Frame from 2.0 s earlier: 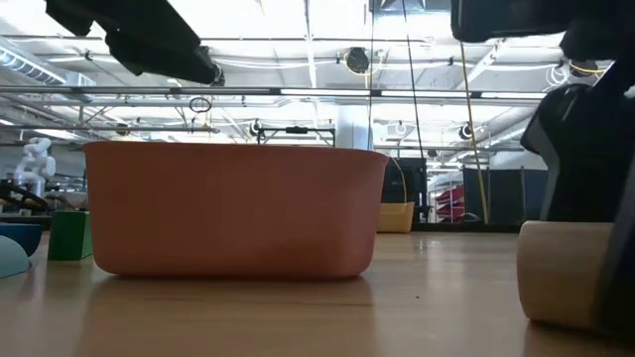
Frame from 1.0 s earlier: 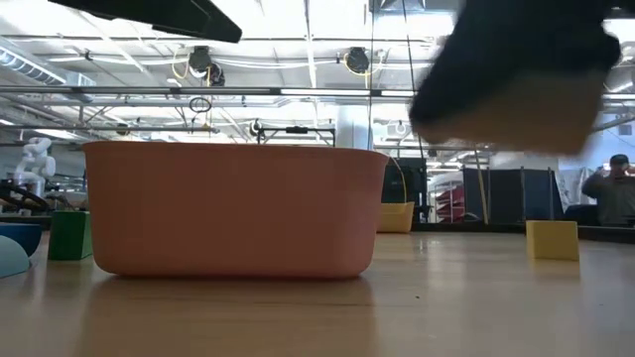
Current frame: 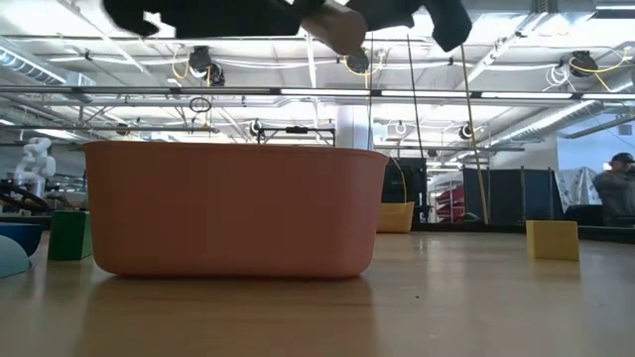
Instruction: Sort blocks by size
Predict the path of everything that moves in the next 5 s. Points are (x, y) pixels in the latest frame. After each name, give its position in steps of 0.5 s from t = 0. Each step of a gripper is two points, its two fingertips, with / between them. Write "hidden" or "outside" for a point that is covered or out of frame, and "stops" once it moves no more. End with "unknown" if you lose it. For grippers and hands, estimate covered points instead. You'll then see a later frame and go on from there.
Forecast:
wooden cylinder block: (333, 26) (330, 20) (332, 18) (329, 14) (326, 13) (322, 12) (319, 11) (326, 49) (348, 104) hidden hidden
left gripper: (297, 28)/(292, 10) (316, 43)/(288, 20) (313, 61)/(298, 42) (325, 32)/(310, 14) (329, 32)/(312, 13) (333, 32)/(314, 12) (336, 33)/(316, 12) (343, 69)/(325, 50) (357, 115)/(347, 101) (354, 146)/(345, 138) (350, 177)/(342, 173)
right gripper: (310, 14)/(347, 20) (296, 8)/(342, 14) (297, 6)/(343, 12) (301, 4)/(342, 10) (296, 3)/(341, 12) (291, 1)/(340, 14) (286, 0)/(341, 17) outside (424, 26)/(450, 34) (433, 46)/(458, 47) (442, 65)/(466, 60)

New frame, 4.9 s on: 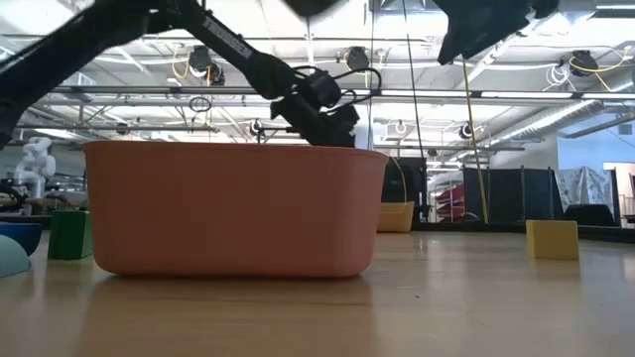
yellow block: (553, 240) (553, 240) (553, 240) (553, 240) (553, 240) (552, 240) (551, 239) (527, 233) (453, 210) (383, 171) (363, 144)
left gripper: (351, 171)/(343, 167) (347, 200)/(337, 196) (351, 201)/(327, 197) (338, 166)/(323, 156) (325, 130)/(318, 114) (317, 107)/(316, 88) (327, 137)/(324, 126) (329, 162)/(325, 155) (331, 164)/(330, 155) (344, 150)/(352, 132) (340, 148)/(358, 115)
right gripper: (440, 62)/(464, 58) (449, 75)/(474, 69) (449, 76)/(474, 70) (485, 129)/(496, 124) (521, 182)/(518, 177) (552, 226)/(537, 222) (558, 237)/(544, 231) (539, 241)/(526, 231) (462, 221)/(454, 208) (385, 179)/(385, 167) (364, 151)/(368, 139)

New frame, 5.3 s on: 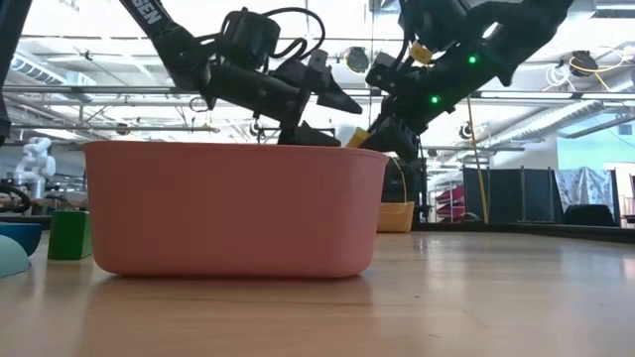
yellow block: (360, 142) (352, 130) (350, 130) (348, 132) hidden hidden hidden hidden hidden hidden hidden
left gripper: (340, 145)/(361, 111) (339, 148)/(364, 119) (343, 142)/(360, 121) (345, 136)/(357, 123) (316, 163)/(322, 156) (287, 175)/(297, 169) (259, 188)/(271, 182) (260, 189)/(271, 183) (306, 172)/(313, 164) (342, 146)/(348, 139) (350, 129)/(359, 124)
right gripper: (360, 150)/(365, 137) (350, 140)/(357, 126) (348, 140)/(356, 125) (350, 138)/(359, 123) (383, 184)/(377, 175) (398, 195)/(392, 187) (413, 206)/(406, 199) (448, 207)/(436, 204) (513, 194)/(488, 197) (593, 195)/(570, 195) (633, 227)/(629, 221)

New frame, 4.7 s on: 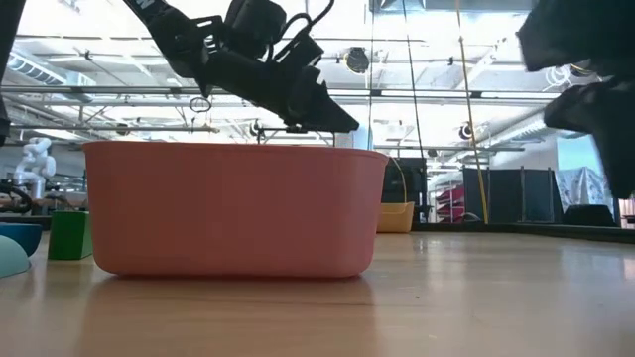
blue block: hidden hidden hidden (513, 213) (397, 149) (353, 132) (352, 134) (350, 141) hidden hidden hidden
left gripper: (349, 131)/(358, 126) (350, 128)/(360, 123) (346, 148)/(351, 142) (343, 150)/(349, 143) (350, 135)/(361, 127) (355, 129)/(367, 122) (354, 135)/(363, 127) (352, 146)/(359, 138) (294, 164)/(302, 159) (250, 182)/(260, 178) (238, 193)/(260, 189)
right gripper: (633, 203)/(621, 196) (633, 243)/(633, 238) (633, 253)/(633, 244) (527, 228)/(514, 212) (401, 158)/(396, 146) (356, 140)/(356, 128) (357, 142)/(358, 130) (362, 144)/(359, 139) (394, 167)/(389, 160) (381, 157)/(397, 155) (372, 151)/(394, 152)

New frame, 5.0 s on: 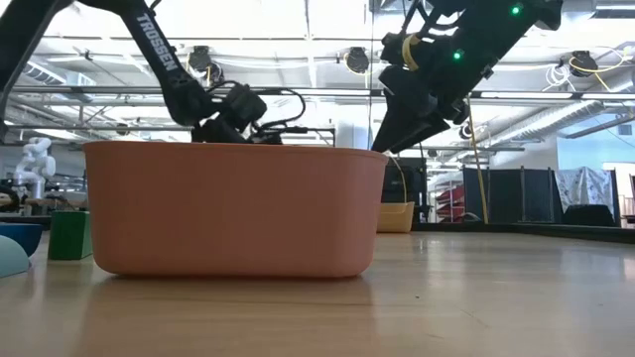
left gripper: (238, 193)/(260, 189) (252, 169)/(269, 161) (247, 139)/(257, 133) (218, 145)/(225, 133) (135, 171)/(145, 162) (52, 196)/(65, 191) outside outside outside (0, 214)/(8, 204) (67, 185)/(82, 175)
right gripper: (372, 151)/(394, 152) (343, 146)/(362, 152) (285, 144)/(308, 156) (274, 131)/(288, 147) (274, 130)/(285, 144) (274, 130)/(283, 142) (276, 136)/(283, 144) (277, 138)/(284, 145) (277, 134)/(286, 143) (278, 128)/(289, 140) (312, 129)/(324, 136)

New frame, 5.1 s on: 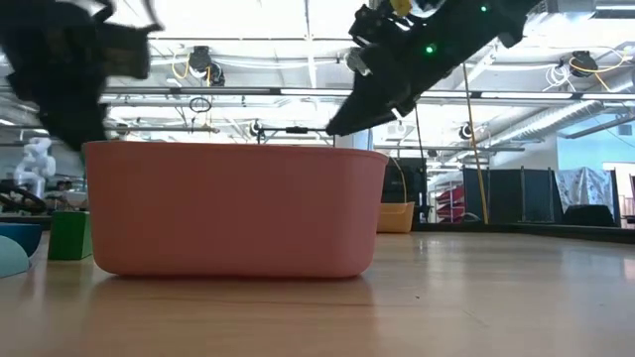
green half-round block: (70, 236) (70, 236) (70, 236) (70, 236) (70, 236) (76, 236) (87, 236) (83, 236) (69, 237) (62, 237) (51, 237)
left gripper: (97, 172)/(115, 162) (206, 127)/(179, 134) (245, 155)/(210, 161) (161, 131)/(200, 111) (76, 170)/(121, 169) (53, 208)/(107, 207) (68, 233)/(116, 227) (92, 235)/(115, 227) (100, 217)/(116, 211) (92, 202)/(95, 197) (67, 235)/(48, 228)
right gripper: (326, 131)/(338, 135) (334, 141)/(349, 144) stops

